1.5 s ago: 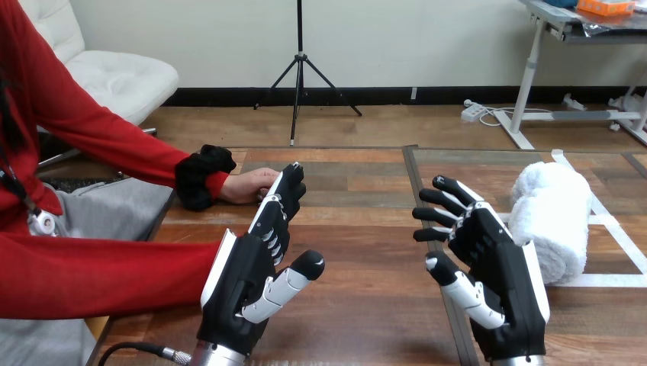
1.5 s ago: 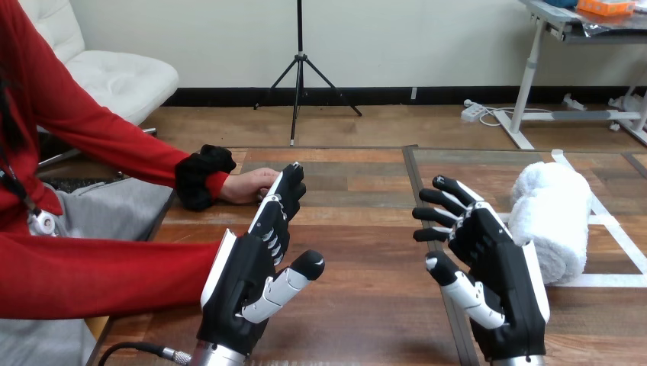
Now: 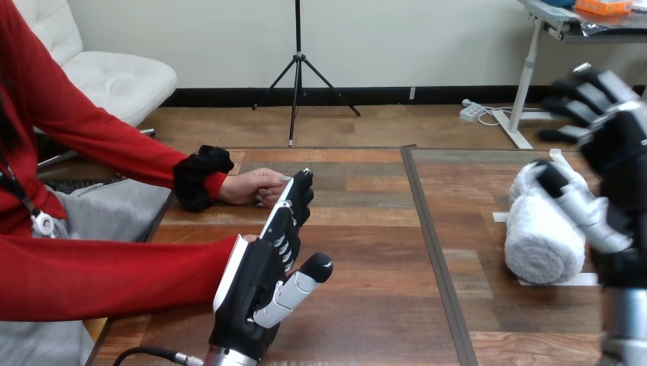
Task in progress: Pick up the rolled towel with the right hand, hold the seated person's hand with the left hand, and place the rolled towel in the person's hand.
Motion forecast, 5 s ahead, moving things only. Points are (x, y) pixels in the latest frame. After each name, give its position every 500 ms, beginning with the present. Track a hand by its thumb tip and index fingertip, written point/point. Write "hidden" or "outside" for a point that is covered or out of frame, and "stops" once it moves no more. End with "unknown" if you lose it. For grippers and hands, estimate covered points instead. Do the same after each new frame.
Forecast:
left robot hand: (325, 262)/(307, 171) (325, 262)/(309, 171) (326, 263)/(310, 172) (326, 263)/(310, 172) (326, 263)/(310, 172) (323, 262)/(309, 172) (322, 263)/(309, 174) (321, 265)/(309, 175) (319, 273)/(307, 186) (316, 282)/(306, 196) (316, 284)/(306, 191)
right robot hand: (537, 168)/(574, 71) (566, 128)/(604, 67) (595, 89)/(633, 64) (610, 71)/(645, 66) (598, 84)/(645, 80) (580, 104)/(631, 105) (571, 126)/(620, 143) (565, 147)/(616, 175) (560, 154)/(615, 179) (554, 158)/(614, 180) (541, 159)/(604, 174)

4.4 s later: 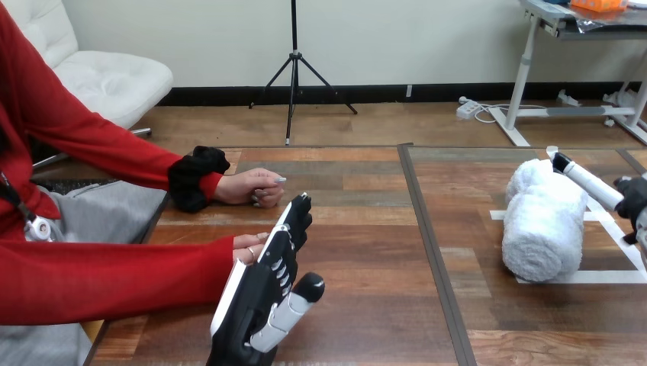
rolled white towel: (545, 221) (545, 221) (545, 221) (544, 221) (539, 221) (529, 224) (527, 228) (518, 232) (506, 236) (501, 236) (495, 236)
left robot hand: (316, 280)/(305, 195) (316, 284)/(306, 192) (315, 285)/(305, 185) (317, 292)/(307, 187) (316, 295)/(308, 188) (316, 300)/(312, 190) (311, 303)/(309, 193) (305, 301)/(305, 192) (300, 297)/(301, 189) stops
right robot hand: (556, 159)/(615, 182) (544, 158)/(606, 176) (530, 160)/(594, 170) (513, 174)/(578, 176) (500, 178)/(564, 179) (501, 174)/(557, 181) (505, 198)/(558, 191) (497, 209)/(543, 193) (486, 215)/(524, 193) (481, 214)/(515, 194) (478, 210)/(508, 193)

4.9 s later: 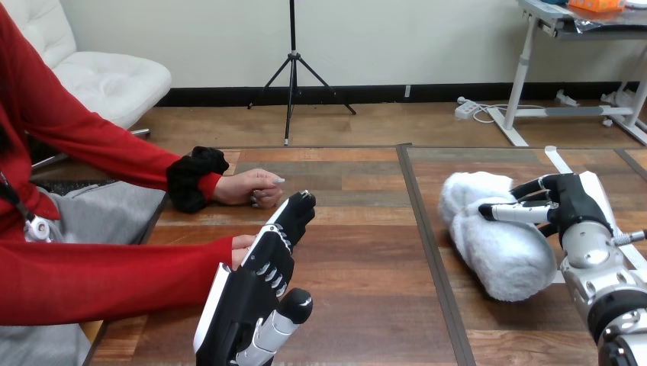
rolled white towel: (497, 236) (484, 237) (479, 237) (473, 237) (468, 238) (461, 239) (455, 240) (451, 242) (447, 241) (439, 234) (438, 228)
left robot hand: (301, 296)/(307, 192) (302, 298)/(309, 194) (303, 297)/(312, 194) (304, 296)/(314, 195) (305, 295)/(317, 195) (306, 293)/(319, 195) (308, 292)/(322, 194) (310, 290)/(323, 193) stops
right robot hand: (480, 210)/(511, 193) (470, 208)/(496, 193) (462, 211)/(492, 193) (453, 214)/(488, 192) (444, 218)/(483, 193) (432, 227)/(476, 196) (419, 235)/(470, 199) (413, 243)/(465, 201) (410, 249)/(456, 199) (405, 239)/(445, 191) (408, 231)/(442, 184)

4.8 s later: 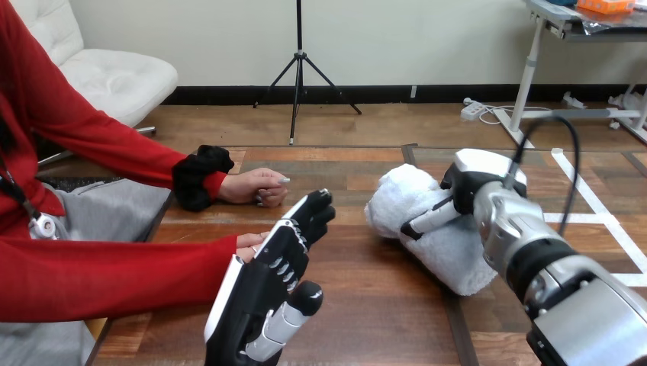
rolled white towel: (437, 230) (439, 226) (440, 218) (443, 214) (447, 204) (449, 191) (447, 186) (438, 196) (422, 210) (409, 213) (397, 212)
left robot hand: (313, 289)/(326, 191) (309, 287)/(321, 190) (305, 286)/(319, 190) (304, 287)/(318, 191) (305, 290)/(319, 193) (307, 293)/(319, 195) (316, 303)/(317, 196) (334, 321)/(312, 195) (342, 327)/(307, 187) (320, 314)/(281, 169) (288, 295)/(257, 162)
right robot hand: (403, 231)/(442, 186) (414, 232)/(443, 181) (417, 226)/(446, 174) (419, 221)/(454, 170) (422, 209)/(464, 163) (424, 194)/(472, 155) (423, 187)/(476, 155) (414, 194)/(472, 166) (399, 207)/(457, 180) (387, 210)/(445, 183) (377, 209)/(434, 182)

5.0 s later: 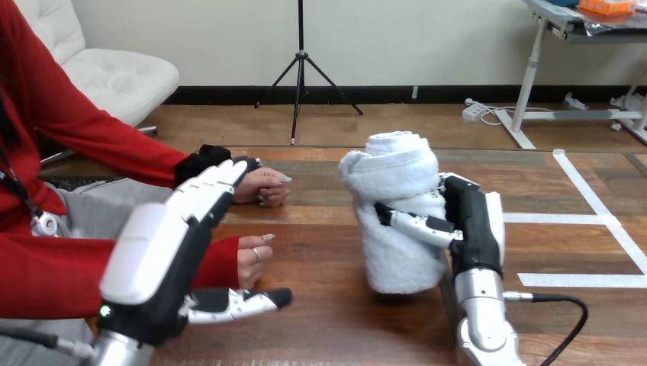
rolled white towel: (397, 212) (388, 212) (389, 210) (390, 207) (393, 204) (399, 197) (403, 185) (406, 175) (409, 175) (415, 172) (418, 166)
left robot hand: (288, 295)/(257, 162) (270, 276)/(248, 152) (254, 285)/(239, 161) (238, 293)/(231, 171) (216, 308)/(216, 191) (193, 325)/(194, 216) (181, 333)/(175, 233) (180, 327)/(169, 232) (184, 314)/(169, 230) (190, 308)/(174, 231) (198, 302)/(187, 237)
right robot hand: (377, 209)/(434, 182) (368, 208)/(425, 182) (369, 206)/(426, 179) (370, 203)/(427, 177) (373, 199)/(432, 174) (380, 193)/(439, 168) (384, 182)/(446, 155) (385, 173)/(451, 145) (387, 173)/(455, 144) (392, 172)/(463, 143) (394, 165)/(467, 139)

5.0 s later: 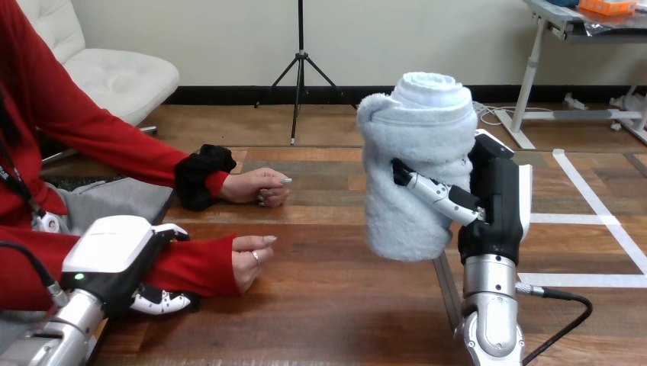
rolled white towel: (418, 166) (406, 166) (406, 167) (404, 173) (399, 189) (395, 213) (389, 224) (383, 226) (378, 227) (378, 222) (377, 217)
left robot hand: (198, 302)/(187, 237) (201, 297)/(188, 241) (200, 297)/(189, 236) (199, 295)/(190, 233) (198, 294)/(191, 233) (198, 296)/(194, 234) (202, 297)/(200, 235) (210, 296)/(209, 234) (217, 294)/(219, 231) (228, 291)/(230, 224) (239, 287)/(241, 217)
right robot hand: (394, 165)/(467, 139) (384, 165)/(457, 138) (384, 166)/(457, 139) (383, 171)/(453, 146) (380, 186)/(446, 163) (376, 207)/(439, 187) (371, 217)/(431, 198) (365, 219)/(424, 199) (360, 220)/(417, 199) (359, 215)/(417, 194) (358, 211)/(416, 189)
human hand (near arm, with ring) on the left: (275, 239)/(272, 252) (278, 235)/(275, 249) (282, 234)/(278, 247) (284, 234)/(279, 247) (285, 240)/(280, 253) (287, 251)/(279, 263) (290, 257)/(281, 269) (292, 259)/(285, 272) (295, 258)/(292, 271) (301, 241)/(307, 255) (307, 225)/(322, 239)

